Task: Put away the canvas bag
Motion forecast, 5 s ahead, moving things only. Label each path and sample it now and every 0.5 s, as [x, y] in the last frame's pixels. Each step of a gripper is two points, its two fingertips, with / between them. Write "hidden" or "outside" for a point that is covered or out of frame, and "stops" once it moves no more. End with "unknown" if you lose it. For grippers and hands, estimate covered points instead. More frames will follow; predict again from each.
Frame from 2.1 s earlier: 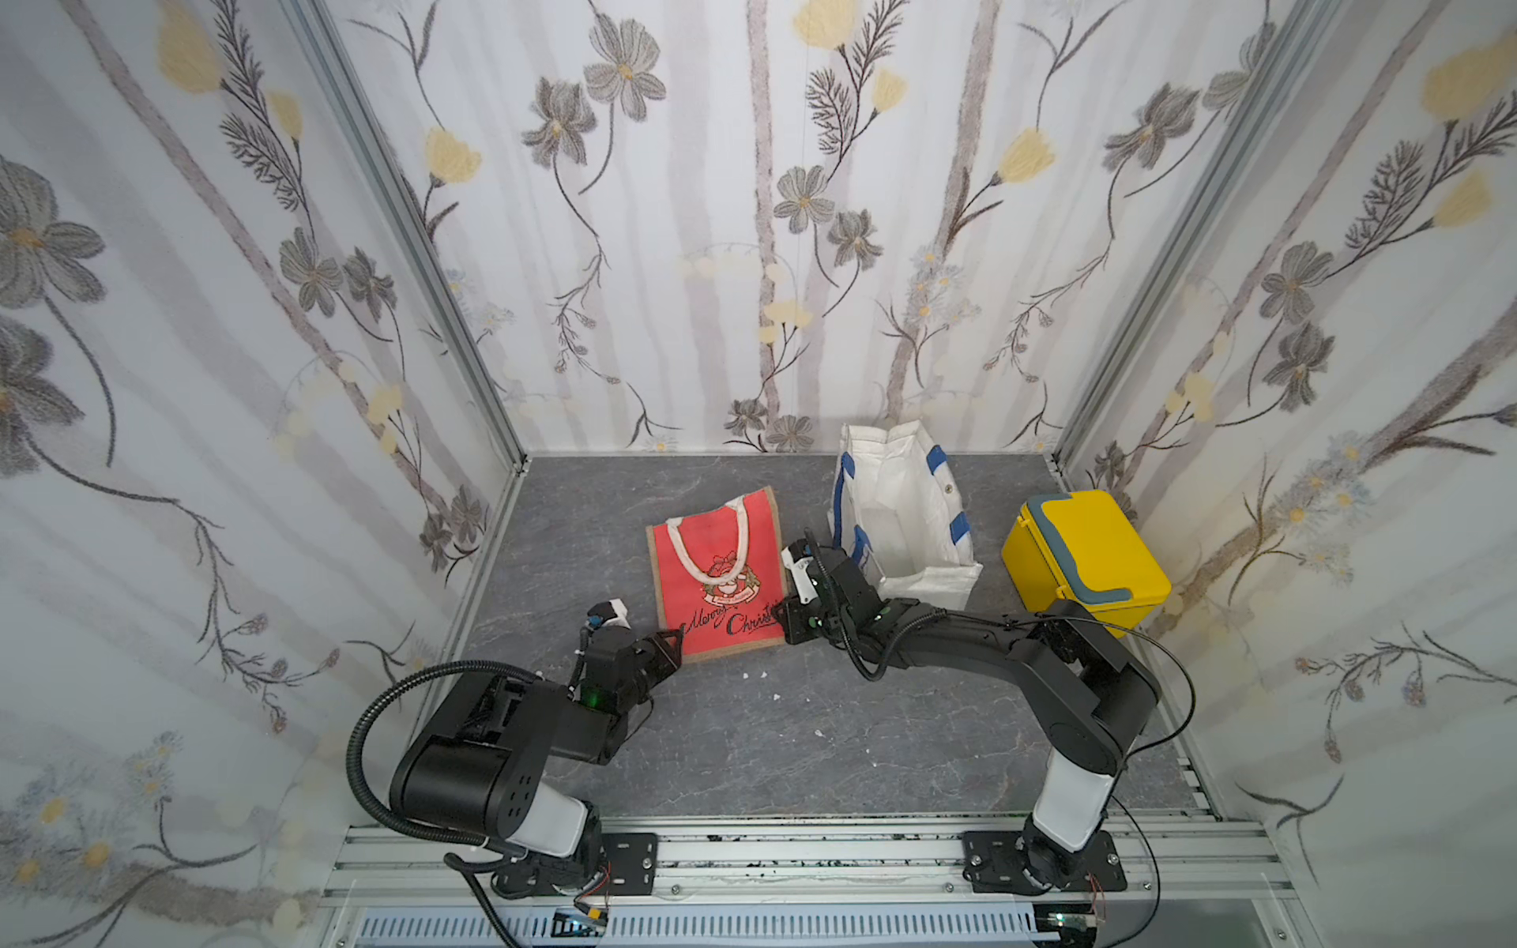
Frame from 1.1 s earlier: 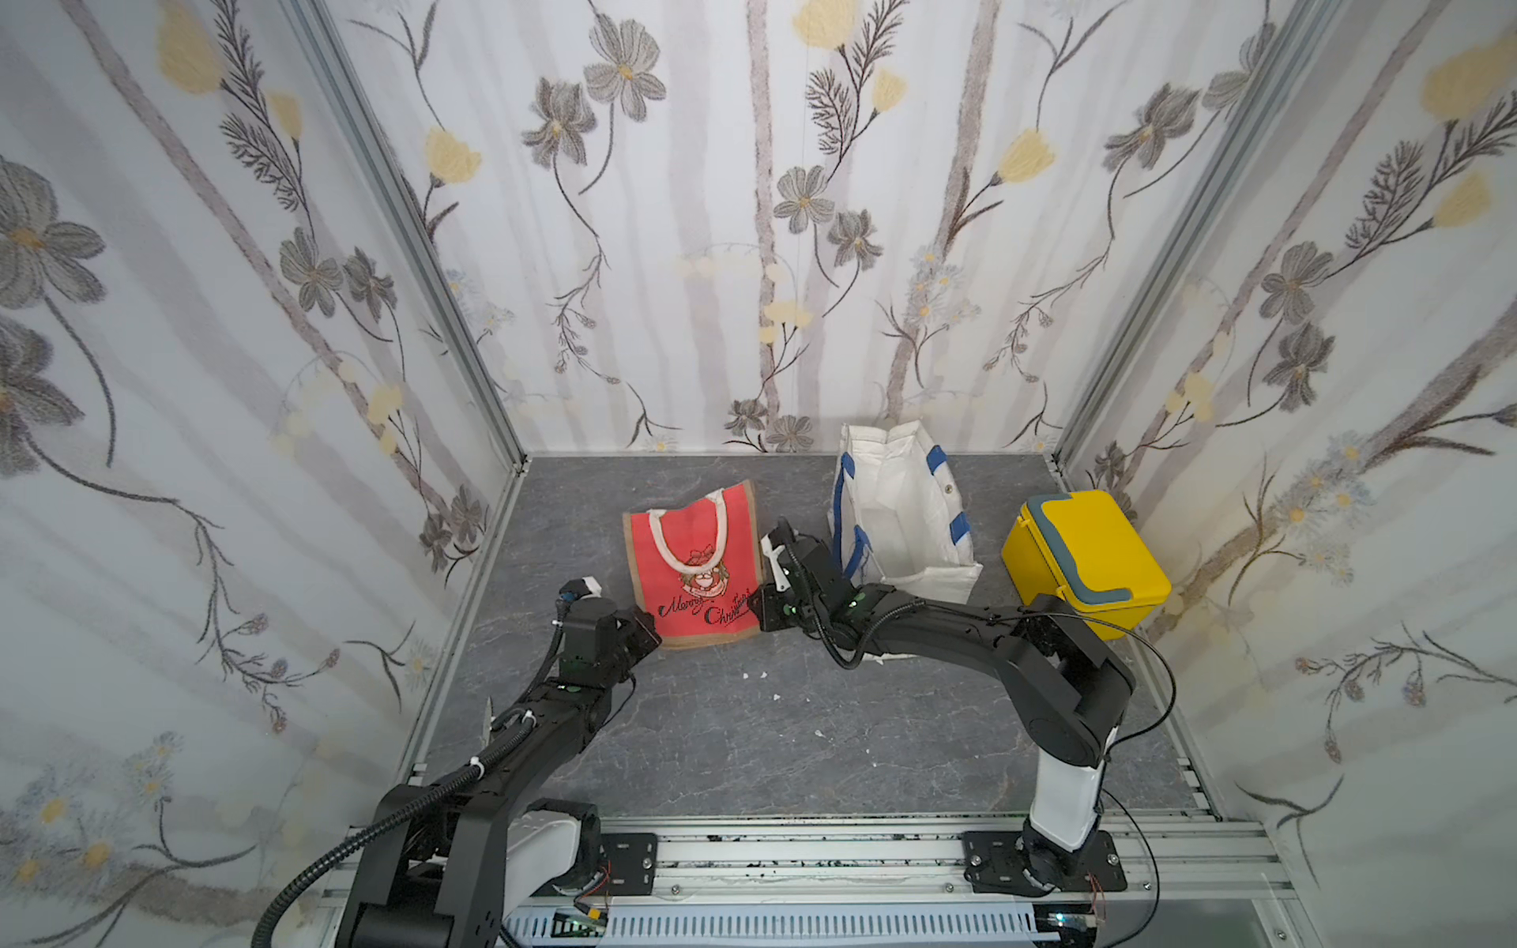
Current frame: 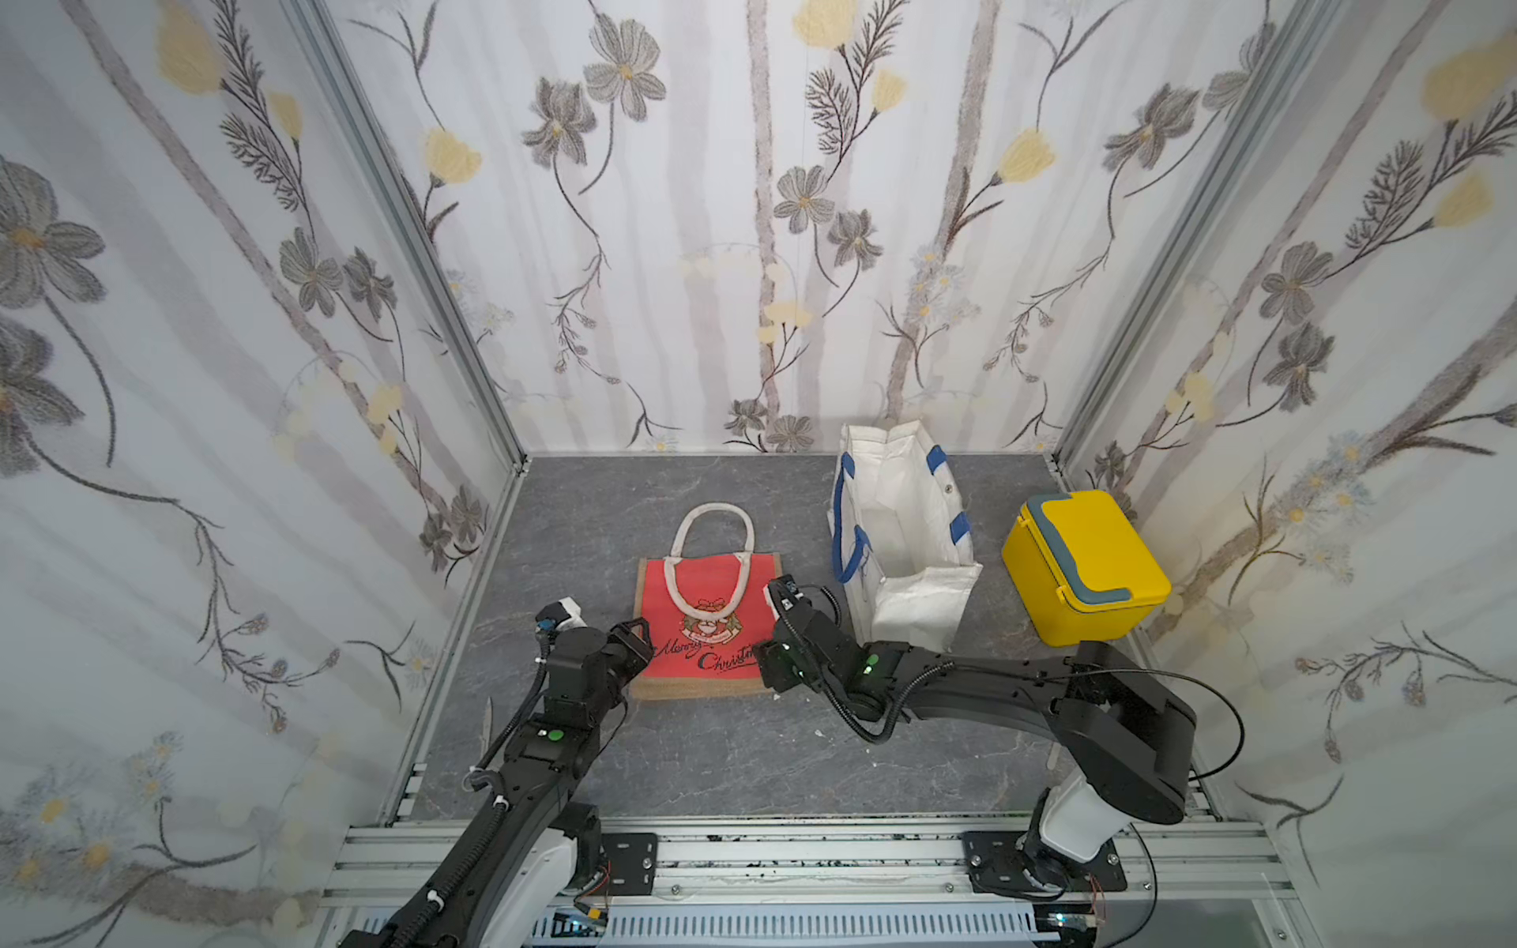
red Christmas tote bag: [709, 616] [709, 616] [707, 615] [703, 614] [703, 614] [712, 620] [720, 631] [709, 644] [698, 657] stops
robot's left gripper: [625, 638]/[643, 622] [682, 634]/[686, 628] [677, 656]/[678, 654] [671, 659]/[672, 657] [666, 668]/[667, 666] [656, 662]/[656, 660] [668, 642]/[669, 640] [651, 674]/[652, 673] stops
robot's right gripper: [754, 647]/[791, 631] [712, 649]/[731, 632] [720, 670]/[728, 662] [755, 669]/[762, 664] [733, 623]/[744, 617] [754, 649]/[763, 644] [753, 655]/[761, 650] [743, 676]/[750, 670] [736, 676]/[747, 667] [746, 685]/[760, 671] [697, 642]/[739, 597]

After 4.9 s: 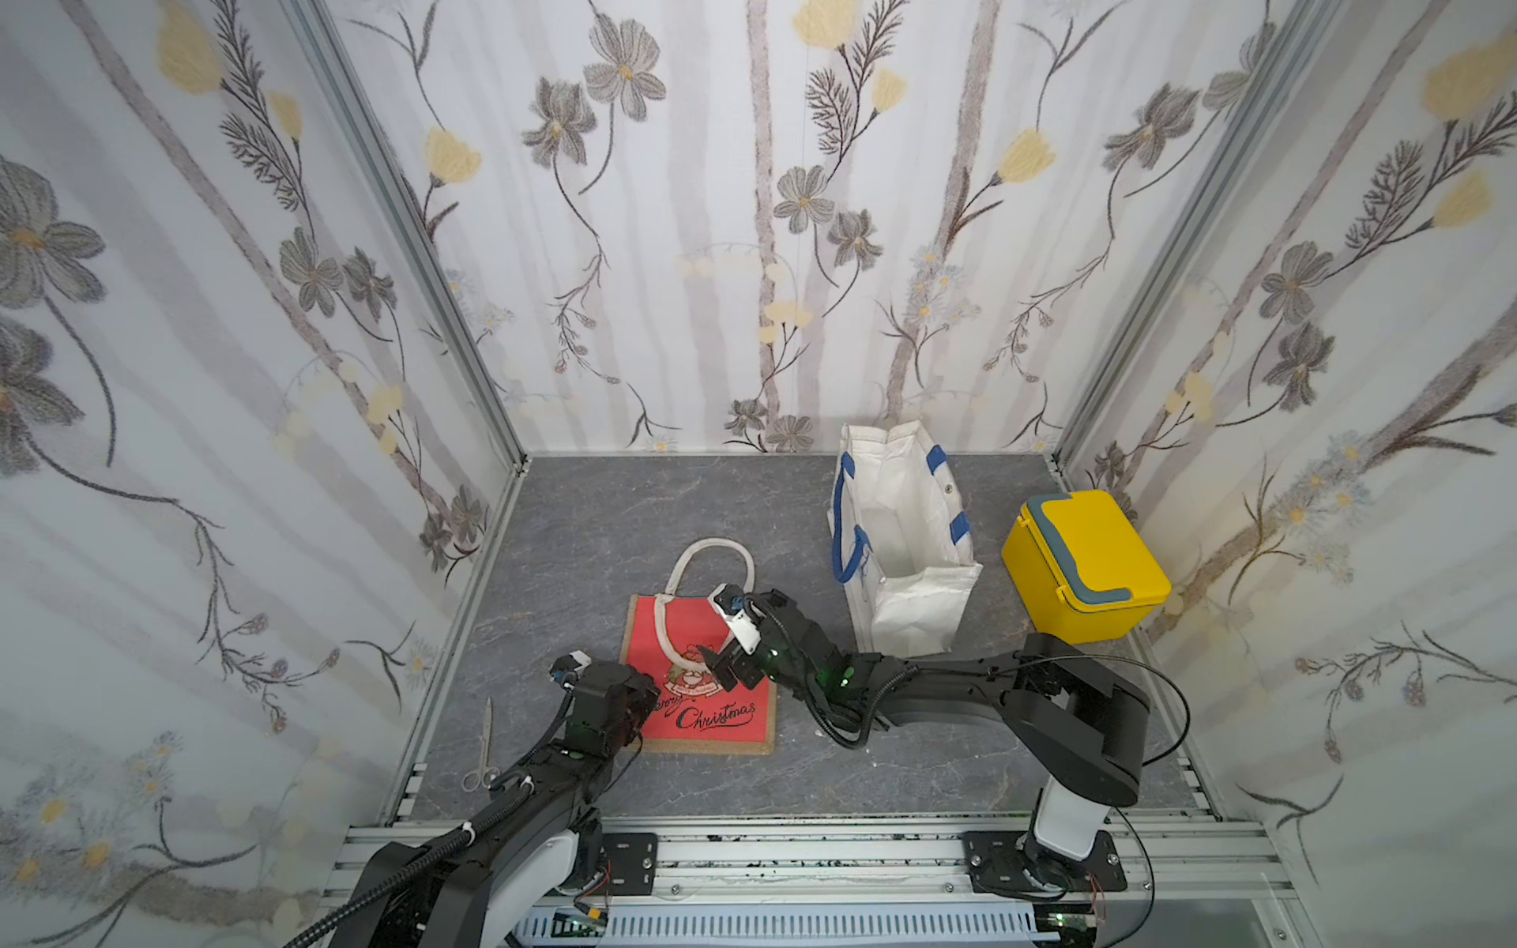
robot's left gripper: [647, 679]/[648, 678] [653, 659]/[654, 657] [660, 679]/[661, 677] [658, 678]/[658, 676] [655, 679]/[655, 678] [654, 681]/[655, 679] [653, 681]/[654, 679] [653, 680]/[656, 675] [635, 659]/[663, 618] [616, 690]/[649, 650] [624, 707]/[634, 693]
robot's right gripper: [700, 646]/[743, 602] [680, 654]/[709, 612] [692, 669]/[701, 655] [696, 653]/[698, 651] [704, 593]/[707, 590] [714, 551]/[724, 543] [706, 549]/[740, 522] [706, 541]/[754, 507] [742, 561]/[797, 533] [747, 666]/[797, 632] [752, 711]/[769, 700]

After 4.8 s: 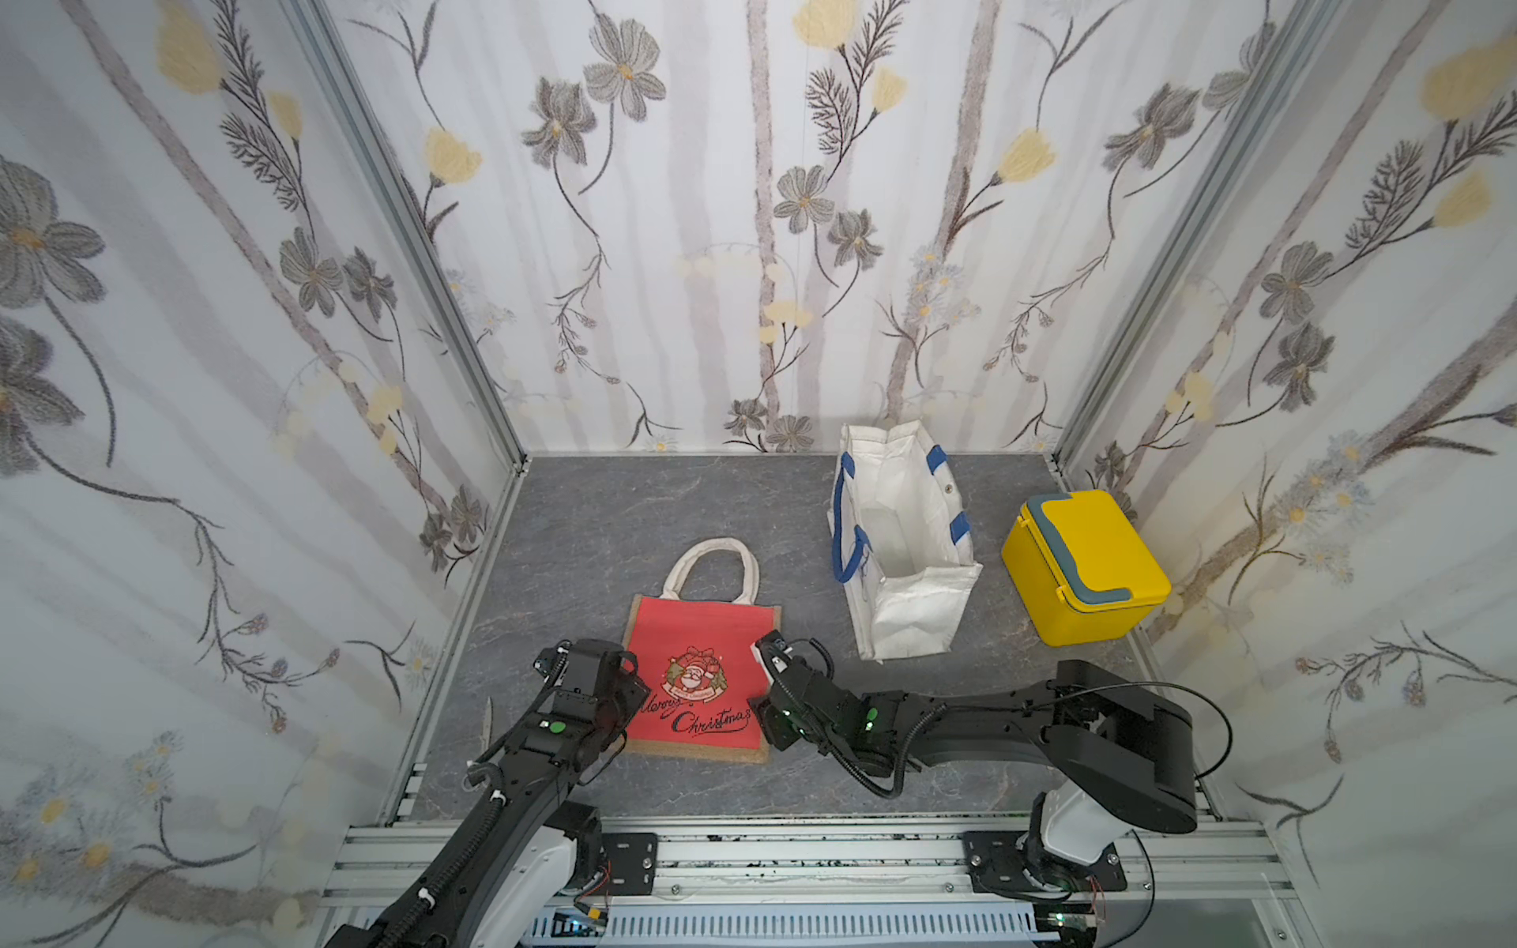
red Christmas tote bag: [699, 668] [694, 661] [682, 640] [647, 617] [609, 606] [595, 596] [597, 571] [582, 580] stops
robot's left gripper: [621, 705]/[639, 680] [627, 697]/[632, 690] [626, 670]/[627, 667] [601, 639]/[606, 627] [592, 637]/[608, 598] [618, 634]/[628, 607] [619, 608]/[623, 594] [592, 620]/[596, 606] [588, 616]/[591, 603] [586, 614]/[590, 595] [560, 587]/[575, 537]
robot's right gripper: [750, 700]/[780, 679] [751, 706]/[762, 699] [737, 680]/[746, 675] [700, 649]/[709, 644] [664, 629]/[675, 623] [651, 620]/[675, 608] [674, 614]/[702, 599] [677, 624]/[706, 608] [672, 629]/[701, 612] [676, 627]/[710, 609] [686, 588]/[742, 556]

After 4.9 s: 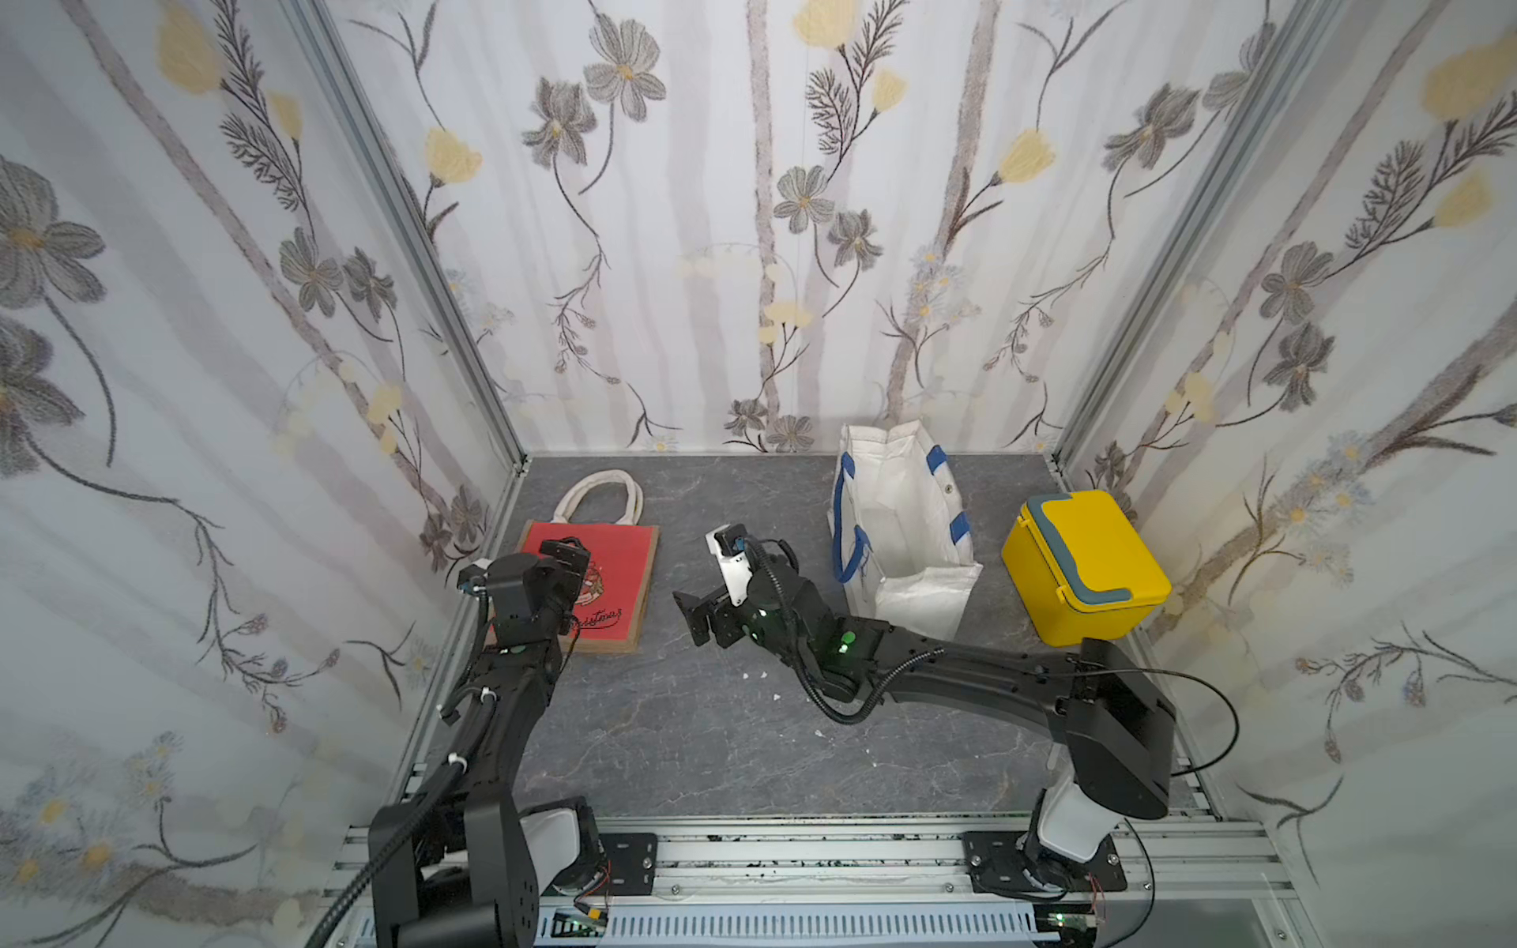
white canvas bag with blue handles: [903, 540] [903, 540] [903, 540] [903, 540] [903, 540] [897, 561] [886, 594] [875, 628] [881, 637] [890, 653] [899, 672]
robot's left gripper: [560, 593]/[575, 541] [629, 569]/[652, 538] [705, 563]/[735, 548] [722, 570]/[754, 561] [709, 576]/[747, 563] [703, 570]/[747, 561] [712, 564]/[759, 585] [749, 580]/[788, 617] [788, 588]/[802, 604] [811, 635]/[811, 636] [818, 658]/[819, 660]
robot's right gripper: [677, 592]/[732, 560] [776, 560]/[841, 536] [857, 523]/[923, 516] [847, 477]/[911, 473] [833, 469]/[870, 463] [860, 479]/[863, 478] [849, 540]/[850, 539] [842, 620]/[846, 612] [851, 639]/[865, 615] [856, 630]/[877, 598] [826, 642]/[845, 601]

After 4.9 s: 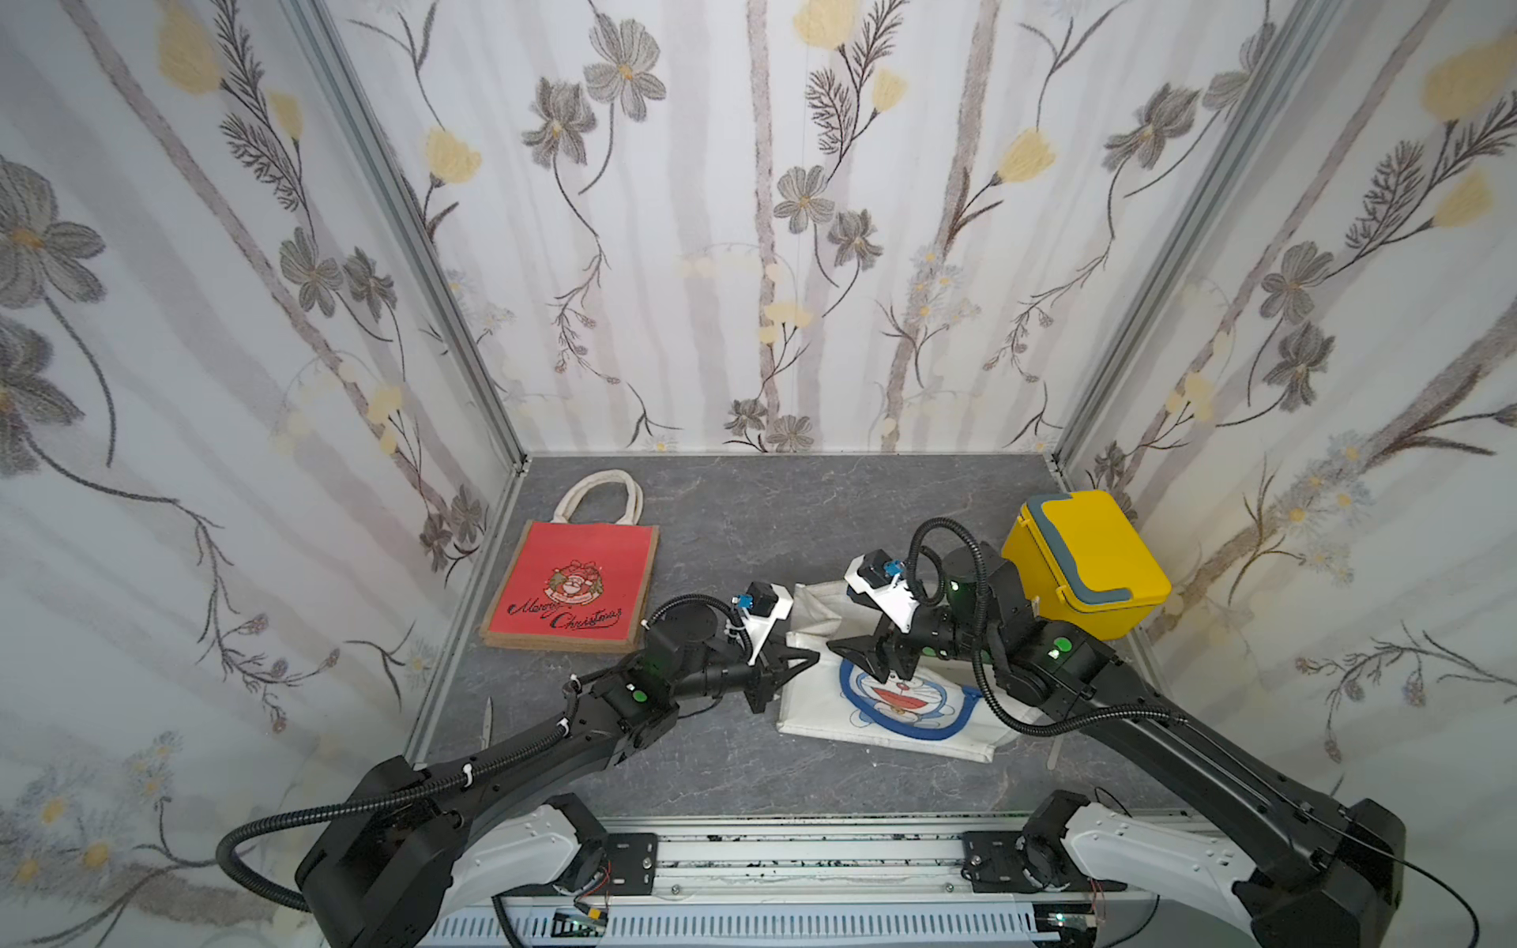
robot's left gripper: [816, 654]/[818, 655] [814, 667]/[815, 669] [807, 653]/[814, 663] [780, 617]/[818, 667] [810, 625]/[833, 668] [812, 642]/[821, 657] [812, 651]/[813, 654] [809, 657]/[810, 659] [796, 641]/[813, 666] [811, 638]/[812, 641] [795, 638]/[799, 644]
robot's right gripper: [830, 643]/[852, 599] [818, 650]/[833, 616] [824, 646]/[830, 632] [830, 653]/[835, 638] [828, 662]/[835, 640] [841, 650]/[862, 610] [822, 649]/[848, 585] [818, 652]/[831, 595] [839, 628]/[839, 624] [836, 646]/[844, 612] [853, 630]/[853, 626]

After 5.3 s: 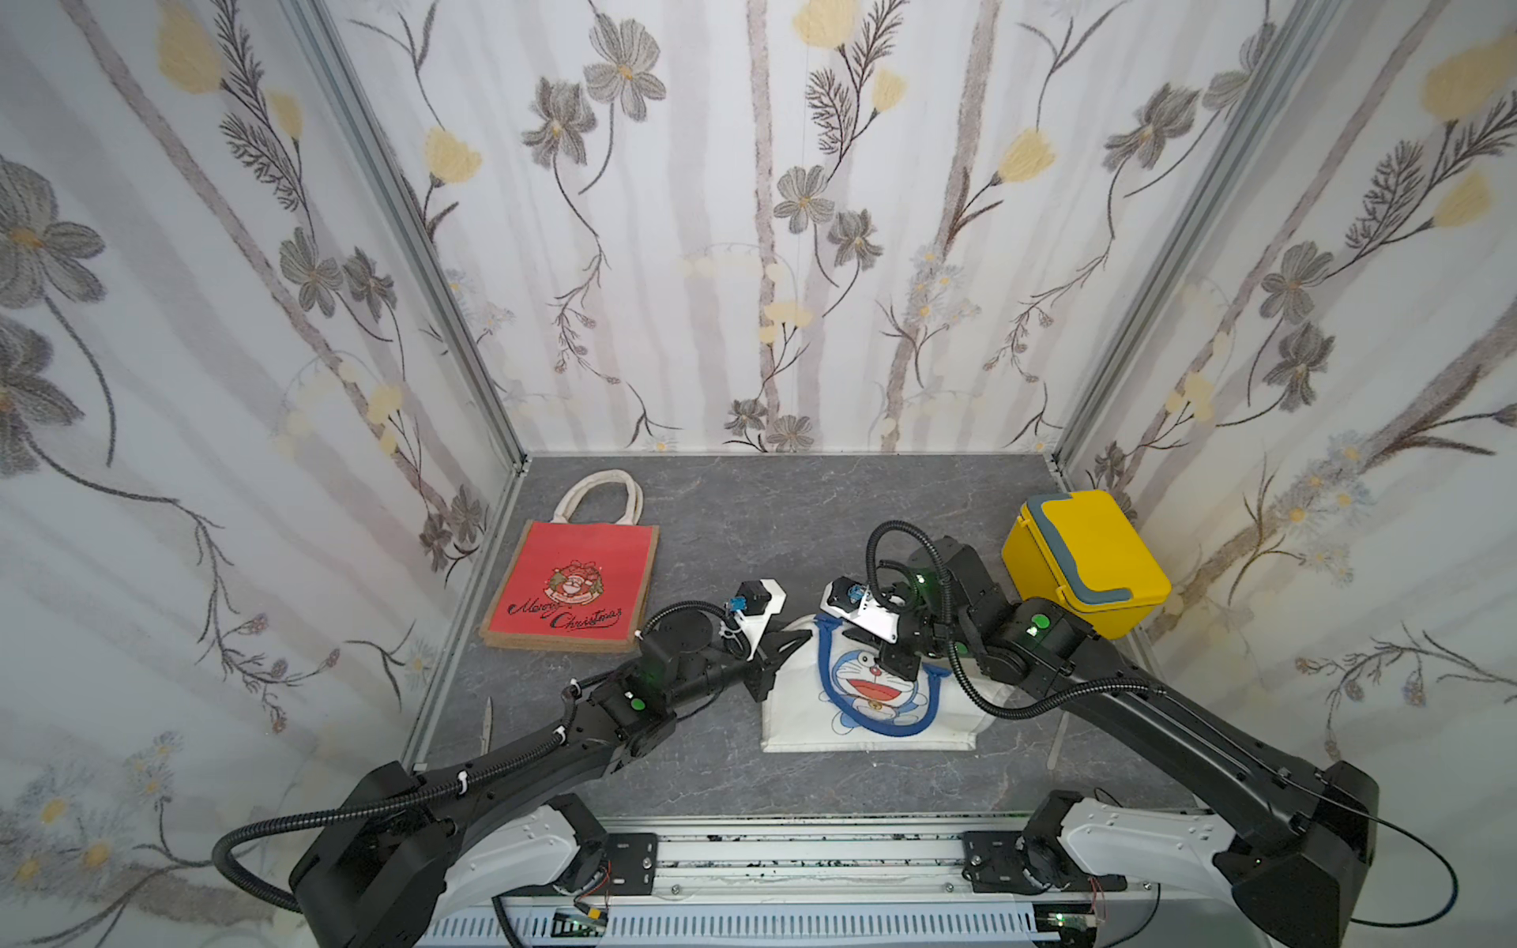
white canvas bag with blue handles: [875, 683] [860, 681] [860, 683] [860, 680] [852, 682] [841, 685] [843, 679] [840, 676] [813, 683] [799, 678] [794, 685]
robot's left gripper: [804, 628]/[806, 631] [787, 630]/[790, 632] [788, 634]/[793, 639] [794, 617]/[802, 626] [787, 622]/[791, 625] [762, 590]/[798, 625] [807, 598]/[839, 653] [827, 638]/[831, 645] [794, 643]/[796, 647] [777, 630]/[781, 637] [778, 605]/[802, 641]
robot's right gripper: [845, 635]/[848, 627] [863, 644]/[872, 622] [854, 636]/[857, 628] [855, 643]/[858, 631] [854, 638]/[858, 627] [848, 641]/[853, 625] [872, 619]/[906, 579] [903, 608]/[954, 579] [875, 643]/[913, 604] [857, 663]/[884, 611] [865, 640]/[871, 629]

